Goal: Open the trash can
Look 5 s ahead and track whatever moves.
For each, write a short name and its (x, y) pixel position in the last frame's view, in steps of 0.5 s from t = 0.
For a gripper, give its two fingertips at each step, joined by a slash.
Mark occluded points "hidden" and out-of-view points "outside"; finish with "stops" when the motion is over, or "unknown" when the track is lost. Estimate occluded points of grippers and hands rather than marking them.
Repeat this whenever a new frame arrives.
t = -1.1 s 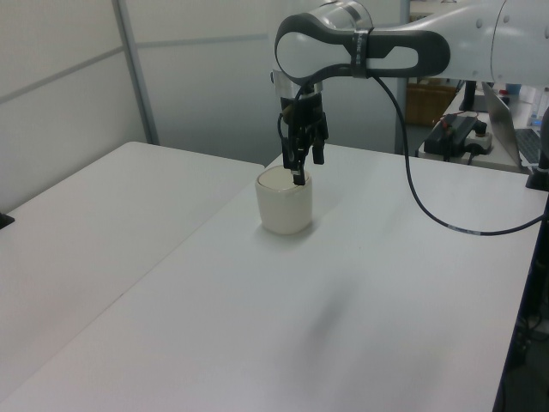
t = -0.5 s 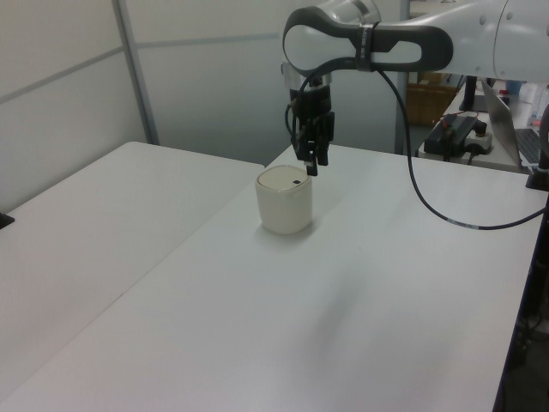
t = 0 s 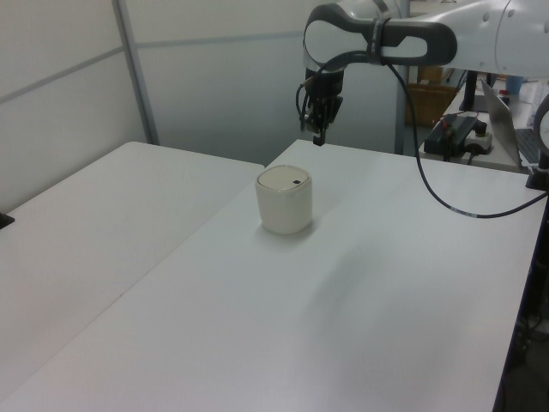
cream trash can lid: (282, 178) (282, 178) (281, 175) (277, 167) (270, 157) stops
gripper: (319, 144)/(319, 144) (298, 159)/(298, 159) (293, 175)/(293, 176) (292, 150)/(292, 150) (306, 143)/(299, 148) (314, 153)/(296, 167) (317, 154)/(298, 171) (309, 161)/(291, 180) (312, 165)/(294, 184) stops

